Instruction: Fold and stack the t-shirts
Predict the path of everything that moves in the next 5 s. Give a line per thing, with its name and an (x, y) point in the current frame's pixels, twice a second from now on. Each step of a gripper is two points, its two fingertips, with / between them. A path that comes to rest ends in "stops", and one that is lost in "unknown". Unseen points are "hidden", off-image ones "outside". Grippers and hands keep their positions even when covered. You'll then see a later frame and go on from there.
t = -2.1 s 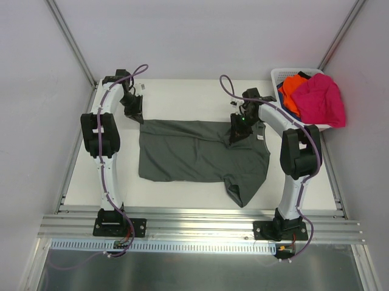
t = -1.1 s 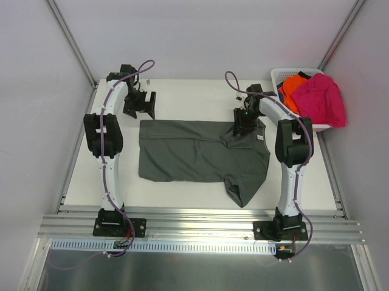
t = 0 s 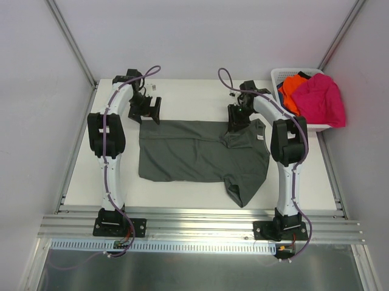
robot's right gripper: (229, 131)/(234, 131) (233, 134)/(233, 134) (229, 133)/(237, 133) (221, 132)/(229, 132) (223, 137)/(230, 137) (224, 146)/(231, 146) (218, 134)/(226, 134) (219, 138)/(226, 137) (215, 144)/(223, 143) (227, 140)/(235, 138) (237, 139)/(245, 137)

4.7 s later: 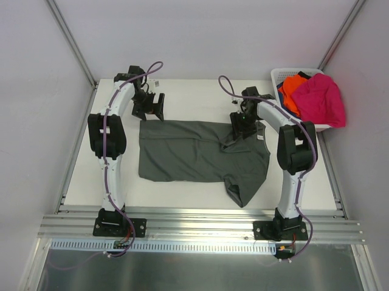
robot's right gripper: (234, 139)/(243, 138) (238, 139)/(244, 138) (241, 139)/(241, 139) (242, 149)/(243, 149) (235, 152)/(242, 151) (233, 139)/(239, 138) (234, 151)/(239, 150) (233, 151)/(237, 150) (229, 144)/(233, 143) (232, 155)/(237, 154) (230, 149)/(236, 148)

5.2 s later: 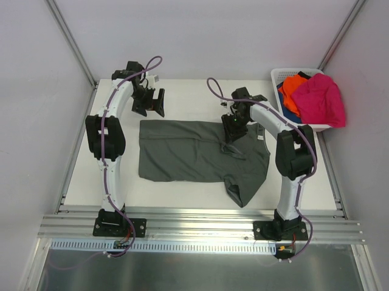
robot's left gripper: (147, 115)/(164, 116) (147, 118)/(164, 118) (147, 115)/(164, 116) (147, 115)/(164, 116) (147, 121)/(164, 121) (149, 125)/(165, 125) (150, 125)/(166, 126) (150, 124)/(166, 125) (151, 124)/(167, 124) (155, 125)/(168, 125) (156, 130)/(170, 130)
robot's right gripper: (227, 142)/(232, 141) (226, 141)/(231, 140) (209, 150)/(214, 148) (226, 142)/(232, 141) (248, 136)/(254, 135) (257, 131)/(263, 130) (257, 133)/(257, 133) (261, 138)/(261, 138) (258, 138)/(273, 136) (252, 126)/(256, 126) (245, 134)/(249, 134)

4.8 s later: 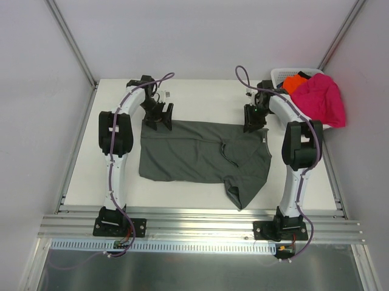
dark grey t-shirt: (208, 156) (207, 156) (206, 147) (205, 139) stops
robot's left gripper: (157, 129)/(171, 129) (154, 129)/(169, 129) (152, 124)/(167, 123) (153, 117)/(168, 117) (151, 114)/(167, 115) (146, 100)/(163, 101) (145, 107)/(162, 108) stops
robot's right gripper: (245, 131)/(249, 132) (245, 136)/(252, 136) (242, 127)/(252, 128) (241, 118)/(253, 118) (239, 114)/(251, 114) (209, 122)/(221, 120) (211, 127)/(222, 127) (213, 124)/(225, 124) (214, 124)/(226, 124) (215, 126)/(227, 125) (202, 132)/(214, 130)

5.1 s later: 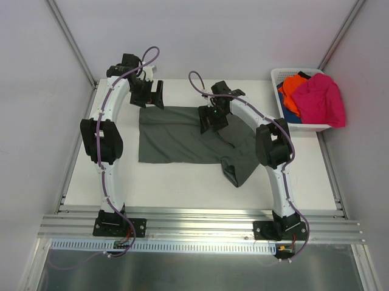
robot's left gripper: (146, 107)/(163, 108) (146, 110)/(163, 110) (146, 115)/(163, 115) (144, 146)/(160, 144) (142, 158)/(158, 155) (138, 157)/(154, 153) (136, 156)/(152, 151) (134, 156)/(150, 151) (135, 158)/(150, 152) (137, 159)/(150, 154) (140, 161)/(150, 155)
robot's right gripper: (202, 133)/(214, 131) (201, 133)/(213, 130) (217, 141)/(230, 138) (232, 173)/(243, 171) (236, 181)/(244, 180) (235, 183)/(242, 183) (237, 183)/(240, 183) (237, 184)/(240, 184) (240, 185)/(240, 185) stops

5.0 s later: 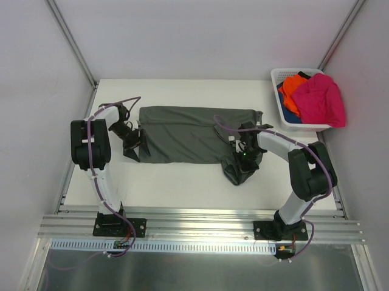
dark grey t-shirt: (204, 138) (204, 138) (204, 138) (204, 138) (204, 137) (203, 136) (203, 134) (203, 131) (203, 130) (202, 128) (202, 126)
robot's left gripper: (140, 161)/(150, 156) (138, 161)/(147, 157) (142, 159)/(143, 159) (143, 158)/(143, 158) (142, 155)/(143, 155) (142, 148)/(142, 148) (141, 142)/(141, 142) (140, 135)/(141, 135) (140, 129)/(140, 129) (138, 124)/(139, 124) (137, 122)/(137, 121)
robot's right gripper: (240, 182)/(240, 182) (239, 181)/(239, 181) (239, 180)/(239, 180) (240, 178)/(240, 178) (244, 172)/(244, 172) (250, 160)/(250, 160) (253, 148)/(253, 148) (253, 139)/(253, 139) (253, 130)/(253, 130) (251, 120)/(251, 120) (249, 115)/(249, 115)

